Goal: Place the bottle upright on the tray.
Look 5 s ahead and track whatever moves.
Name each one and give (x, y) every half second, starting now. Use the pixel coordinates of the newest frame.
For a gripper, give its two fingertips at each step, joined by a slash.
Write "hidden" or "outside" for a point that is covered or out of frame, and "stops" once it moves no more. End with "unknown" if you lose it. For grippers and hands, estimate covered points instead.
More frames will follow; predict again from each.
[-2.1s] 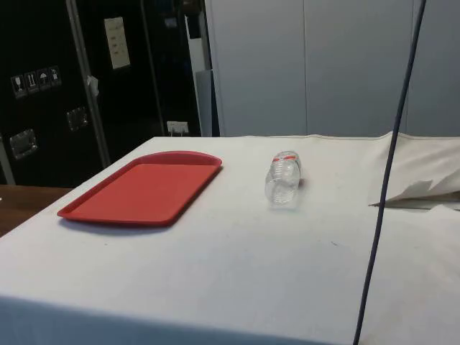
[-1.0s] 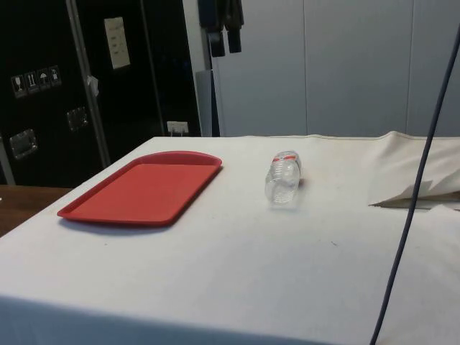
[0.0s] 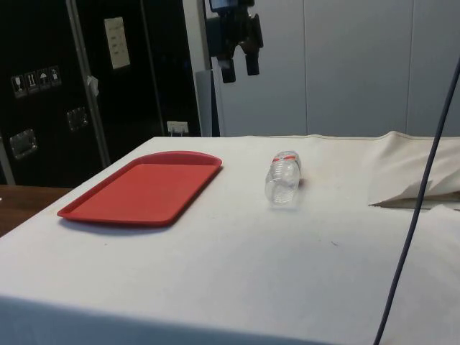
black two-finger gripper: (229, 81)/(253, 74) (234, 88)/(260, 80) (239, 92)/(268, 83) (241, 94)/(271, 86) (242, 96)/(273, 87) (244, 97)/(276, 88) (247, 104)/(279, 94) (247, 116)/(282, 106) (248, 123)/(285, 112) (250, 129)/(288, 118) (251, 134)/(290, 124)

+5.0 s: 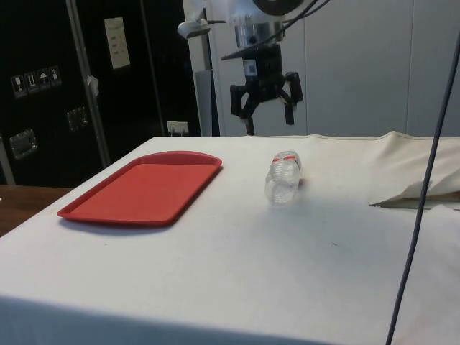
black two-finger gripper: (251, 134)/(290, 124) (247, 133)/(288, 124) (245, 135)/(287, 128) (246, 139)/(289, 133) (247, 144)/(291, 139) (250, 150)/(294, 146) (253, 156)/(297, 152) (256, 159)/(300, 155) (258, 158)/(301, 155) (261, 157)/(304, 154) (264, 157)/(307, 153)

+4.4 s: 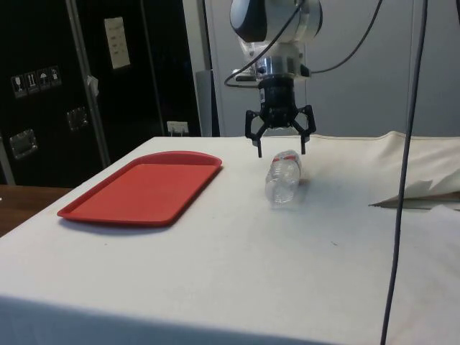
black two-finger gripper: (260, 157)/(303, 154) (264, 157)/(306, 154) (267, 157)/(309, 153) (269, 158)/(311, 154) (267, 164)/(309, 159) (267, 169)/(308, 165) (267, 173)/(308, 169) (267, 174)/(308, 171) (267, 174)/(309, 171) (265, 175)/(307, 171) (269, 177)/(303, 174)

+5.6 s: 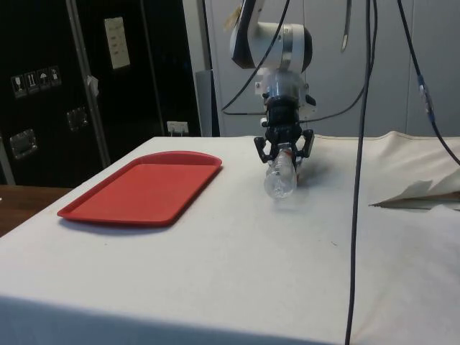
clear plastic bottle with red label: (282, 174) (280, 169) (278, 159) (275, 151) (273, 143) (270, 137) (268, 130) (266, 124) (265, 116) (263, 108) (262, 101)
black two-finger gripper: (273, 175)/(296, 173) (271, 169)/(294, 167) (269, 159)/(292, 157) (267, 149)/(289, 147) (264, 141)/(287, 138) (262, 133)/(284, 131) (260, 126)/(283, 123) (258, 118)/(281, 115) (256, 110)/(278, 108) (254, 103)/(276, 99) (253, 95)/(275, 91)

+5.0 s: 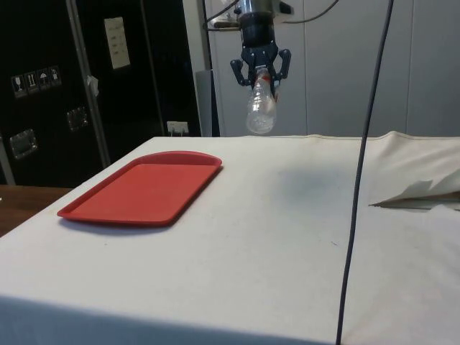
clear plastic bottle with red label: (262, 101) (261, 93) (259, 85) (255, 77) (251, 68) (247, 60) (241, 52) (231, 47) (220, 46) (207, 48) (195, 51)
black two-finger gripper: (253, 95)/(275, 91) (251, 87)/(272, 84) (249, 79)/(270, 77) (246, 72)/(267, 70) (241, 63)/(263, 61) (237, 54)/(258, 53) (231, 45)/(252, 47) (221, 40)/(243, 41) (210, 38)/(232, 40) (198, 40)/(219, 42) (185, 43)/(206, 44)

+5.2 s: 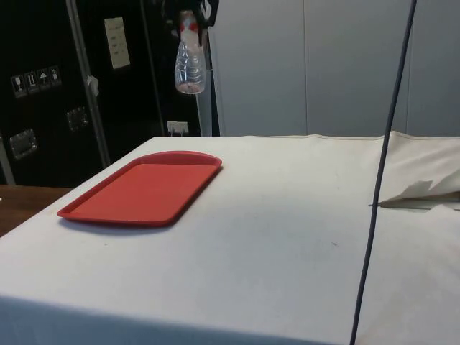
clear plastic bottle with red label: (190, 52) (177, 56) (166, 60) (159, 65) (155, 73) (154, 84) (152, 94) (149, 105) (149, 120) (149, 134) (148, 141)
black two-finger gripper: (180, 44)/(201, 45) (167, 47)/(187, 49) (156, 51)/(177, 52) (149, 57)/(169, 58) (144, 65)/(164, 65) (142, 76)/(162, 76) (141, 86)/(160, 85) (138, 98)/(157, 96) (138, 112)/(157, 110) (138, 125)/(156, 123) (137, 132)/(155, 130)

